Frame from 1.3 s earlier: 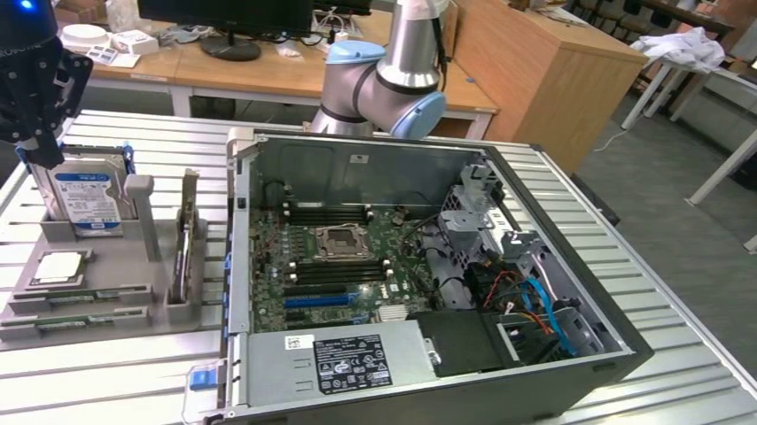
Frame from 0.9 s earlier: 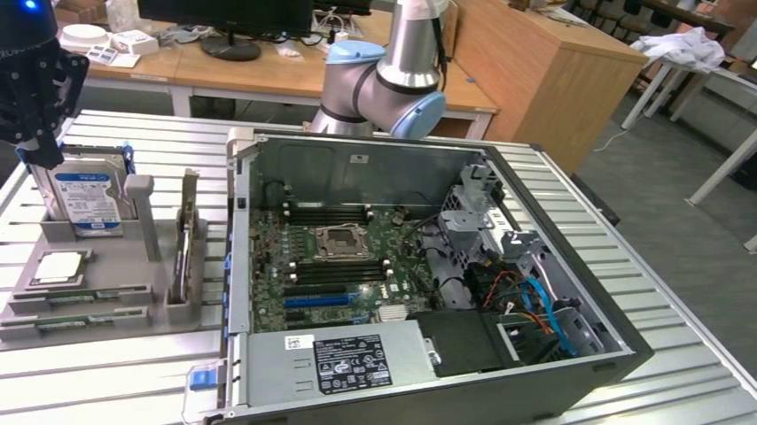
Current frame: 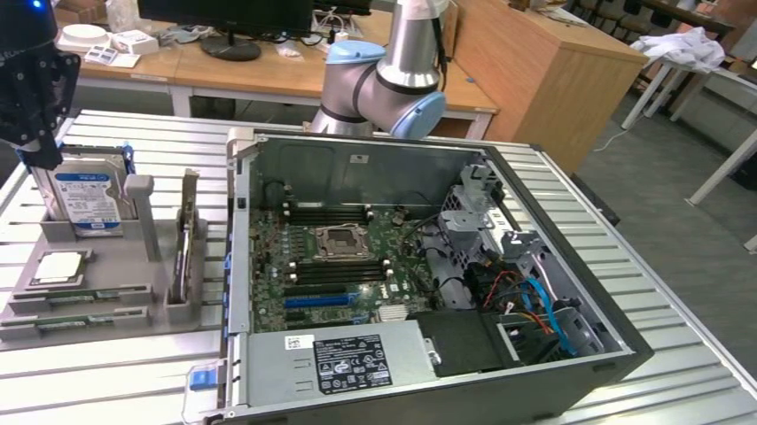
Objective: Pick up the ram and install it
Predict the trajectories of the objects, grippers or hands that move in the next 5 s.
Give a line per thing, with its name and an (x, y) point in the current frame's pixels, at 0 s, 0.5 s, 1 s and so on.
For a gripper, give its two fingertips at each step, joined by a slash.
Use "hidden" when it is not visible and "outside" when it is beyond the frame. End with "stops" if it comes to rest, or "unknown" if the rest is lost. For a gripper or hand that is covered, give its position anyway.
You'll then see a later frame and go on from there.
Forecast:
black two-finger gripper: (44, 168)/(47, 164) (42, 169)/(46, 165) (41, 169)/(45, 165) (40, 169)/(44, 165) (40, 169)/(43, 166) (39, 170)/(43, 166) (39, 170)/(43, 166) (37, 172)/(41, 168) (35, 174)/(39, 171) (33, 177)/(37, 173) (35, 181)/(38, 177)

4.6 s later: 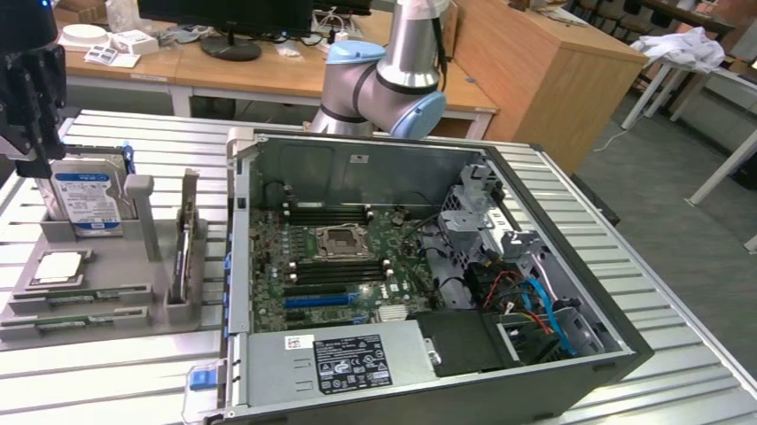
black two-finger gripper: (33, 177)/(37, 174) (35, 182)/(38, 178) (37, 186)/(40, 183) (39, 191)/(41, 187) (41, 195)/(43, 192) (42, 200)/(45, 196) (45, 205)/(47, 202) (47, 209)/(50, 206) (49, 213)/(52, 209) (51, 217)/(54, 213) (53, 221)/(55, 218)

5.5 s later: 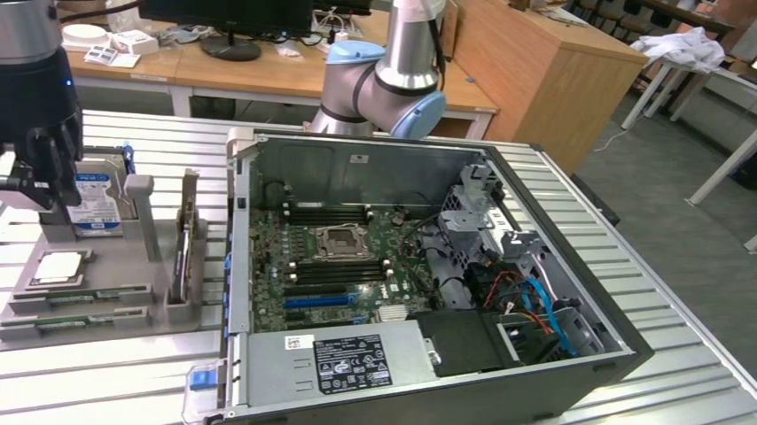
black two-finger gripper: (54, 224)/(57, 221) (56, 229)/(58, 225) (58, 233)/(60, 229) (59, 237)/(62, 234) (61, 242)/(63, 238) (63, 246)/(65, 243) (65, 250)/(67, 246) (66, 253)/(69, 249) (67, 255)/(70, 251) (67, 257)/(69, 253) (64, 260)/(67, 257)

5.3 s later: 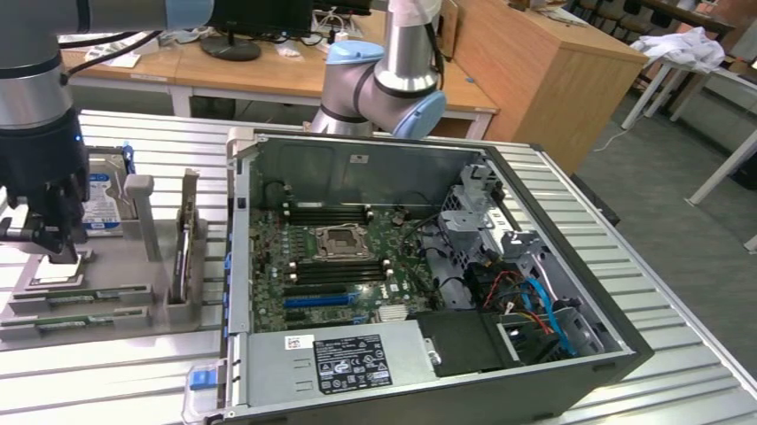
black two-finger gripper: (63, 263)/(65, 260) (59, 269)/(61, 266) (55, 275)/(57, 271) (52, 280)/(54, 276) (51, 281)/(54, 277) (52, 283)/(55, 280) (54, 287)/(57, 283) (56, 291)/(58, 287) (57, 295)/(59, 291) (58, 299)/(61, 294) (59, 301)/(62, 297)

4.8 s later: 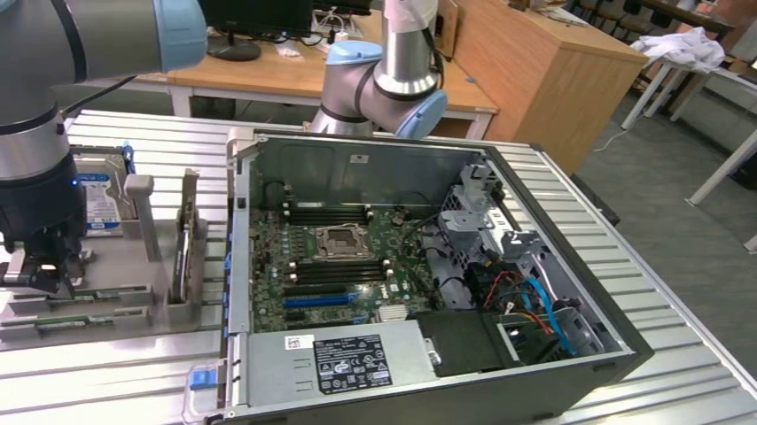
black two-finger gripper: (59, 301)/(62, 296) (59, 301)/(62, 298) (59, 303)/(62, 299) (59, 305)/(61, 300) (58, 307)/(61, 303) (59, 311)/(62, 307) (61, 316)/(64, 311) (63, 319)/(66, 315) (65, 323)/(68, 318) stops

